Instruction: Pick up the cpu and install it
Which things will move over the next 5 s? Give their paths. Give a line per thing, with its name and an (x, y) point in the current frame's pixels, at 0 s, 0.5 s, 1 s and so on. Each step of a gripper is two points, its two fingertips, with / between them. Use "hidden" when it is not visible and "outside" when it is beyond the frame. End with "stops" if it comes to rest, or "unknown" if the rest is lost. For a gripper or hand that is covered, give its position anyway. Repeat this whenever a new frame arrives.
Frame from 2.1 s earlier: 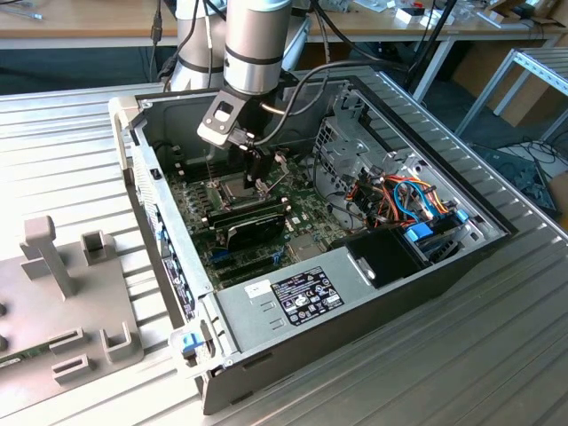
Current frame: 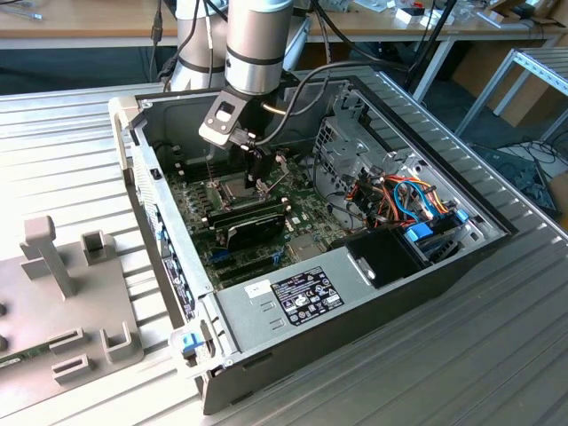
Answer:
gripper: (249, 186)/(234, 165) (249, 186)/(234, 165) (248, 185)/(234, 166) (243, 180)/(238, 173) (241, 177)/(241, 176) (241, 177)/(241, 176) (241, 178)/(240, 178) (240, 180)/(240, 179) (240, 184)/(239, 184) stops

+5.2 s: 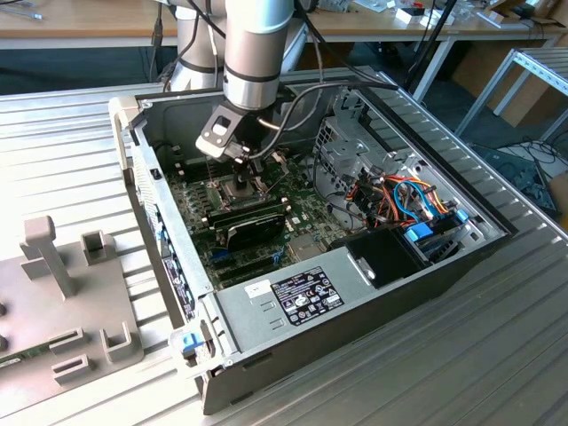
gripper: (239, 186)/(239, 186) (239, 187)/(239, 187) (239, 187)/(239, 187) (239, 188)/(239, 187) (239, 187)/(239, 187) (240, 182)/(240, 182) (241, 173)/(241, 173) stops

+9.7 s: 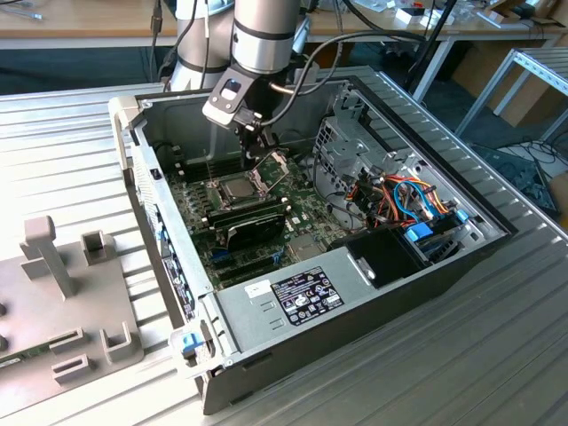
gripper: (247, 165)/(247, 164) (247, 162)/(247, 162) (248, 162)/(248, 162) (249, 162)/(249, 161) (251, 161)/(251, 161) (253, 161)/(253, 161) (253, 161)/(253, 161) (253, 161)/(253, 161) (260, 160)/(259, 159) (265, 159)/(265, 158) (271, 158)/(271, 157)

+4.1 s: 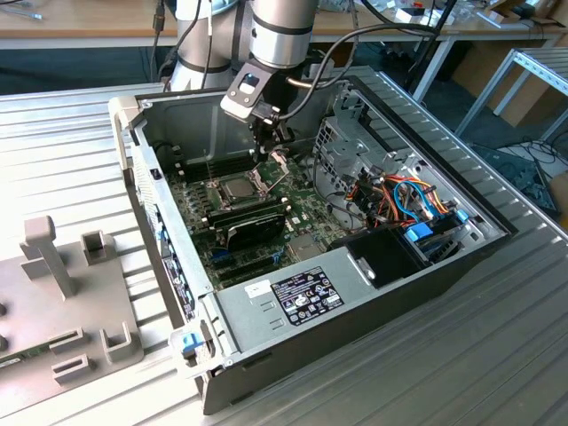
gripper: (261, 159)/(261, 159) (267, 158)/(266, 158) (272, 157)/(272, 157) (275, 157)/(275, 156) (280, 156)/(280, 156) (287, 154)/(287, 154) (293, 154)/(293, 154) (295, 157)/(295, 157) stops

